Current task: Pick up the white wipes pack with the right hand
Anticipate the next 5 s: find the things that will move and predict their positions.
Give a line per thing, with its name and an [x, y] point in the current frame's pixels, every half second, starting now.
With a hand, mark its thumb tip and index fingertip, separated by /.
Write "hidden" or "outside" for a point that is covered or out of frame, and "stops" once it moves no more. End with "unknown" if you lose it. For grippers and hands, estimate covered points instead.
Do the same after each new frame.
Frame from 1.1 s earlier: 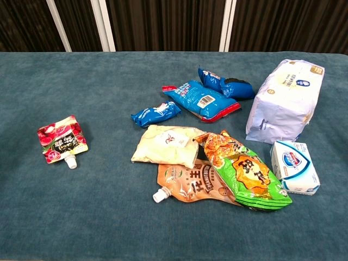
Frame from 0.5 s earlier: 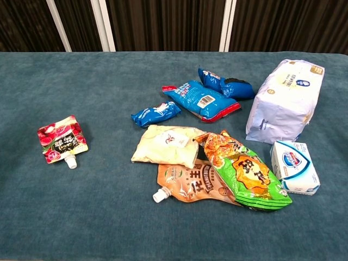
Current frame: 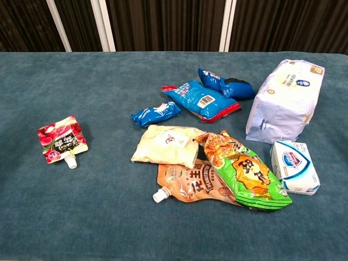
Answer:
white wipes pack: [285, 101] [285, 101] [285, 101] [285, 101] [285, 101] [286, 101] [286, 102] [284, 100] [275, 82] [280, 41] [286, 24]
right robot hand: outside outside outside [341, 100]/[291, 57] [314, 110]/[262, 70] [309, 112]/[253, 79] [310, 115]/[256, 91] [306, 113]/[261, 91] [295, 93]/[257, 62] [295, 60]/[259, 24] outside

